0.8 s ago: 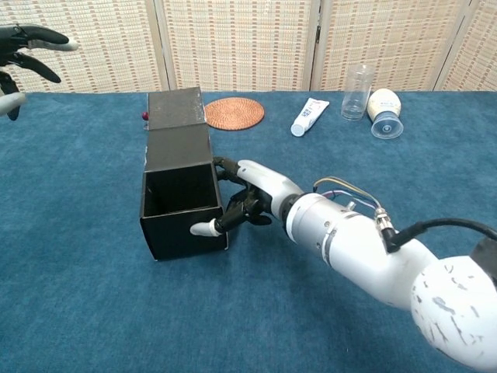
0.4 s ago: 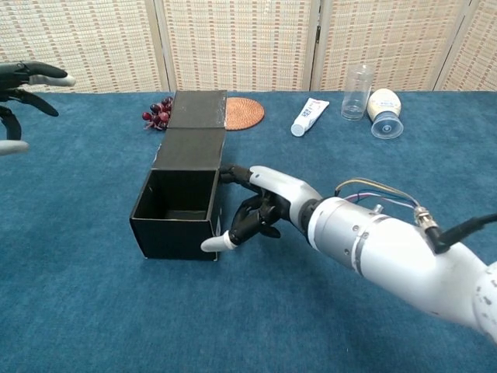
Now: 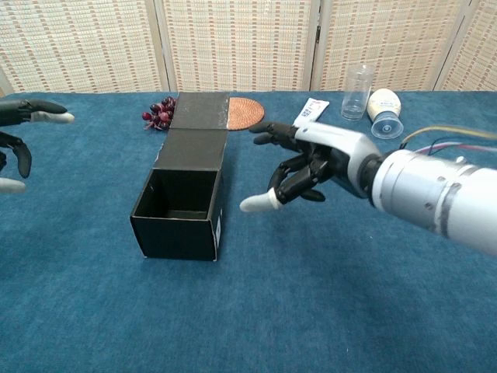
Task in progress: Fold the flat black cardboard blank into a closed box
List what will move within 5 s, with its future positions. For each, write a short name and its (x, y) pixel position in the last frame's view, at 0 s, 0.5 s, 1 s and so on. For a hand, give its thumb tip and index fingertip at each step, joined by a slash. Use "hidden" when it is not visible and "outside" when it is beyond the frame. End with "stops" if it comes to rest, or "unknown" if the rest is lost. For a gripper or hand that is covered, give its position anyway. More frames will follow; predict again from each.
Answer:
black cardboard box: (186, 183) (186, 183) (186, 183) (186, 183) (188, 181) (187, 178) (189, 173) (187, 154) (175, 166) (167, 191) (171, 194)
left robot hand: (24, 186)/(73, 118) (83, 229)/(123, 161) (123, 235)/(151, 173) (143, 240)/(161, 173) (154, 235)/(165, 172) (151, 230)/(163, 170) (149, 228)/(162, 166) (148, 224)/(161, 165) (150, 214)/(161, 159) (148, 210)/(160, 157) (155, 215)/(165, 161)
right robot hand: (241, 206)/(249, 129) (287, 114)/(297, 42) (311, 102)/(318, 30) (325, 106)/(334, 34) (332, 111)/(341, 40) (298, 121)/(310, 83) (240, 120)/(248, 111) (198, 99)/(202, 96) (177, 113)/(182, 82) (169, 139)/(161, 85) (175, 165)/(155, 100)

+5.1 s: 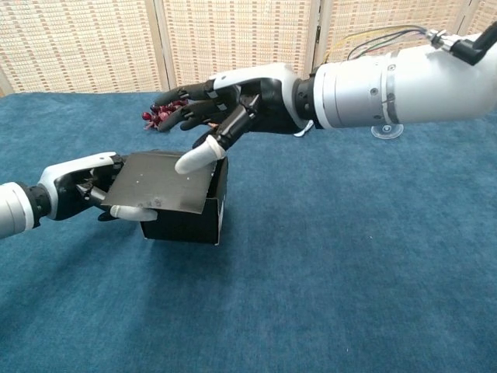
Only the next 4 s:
black cardboard box: (172, 194) (176, 204) (182, 217) (183, 215) (187, 211) (190, 206) (192, 203) (198, 203) (198, 204)
left robot hand: (156, 215)/(166, 162) (153, 231)/(168, 172) (146, 235)/(156, 179) (121, 216)/(140, 157) (102, 209)/(123, 147) (90, 215)/(115, 151) (78, 211)/(104, 145) (66, 186)/(90, 117) outside
right robot hand: (176, 169)/(155, 103) (175, 200)/(148, 127) (178, 216)/(150, 145) (185, 221)/(150, 151) (194, 227)/(156, 164) (198, 226)/(165, 174) (204, 217)/(171, 166) (246, 170)/(204, 78) (418, 110)/(394, 33)

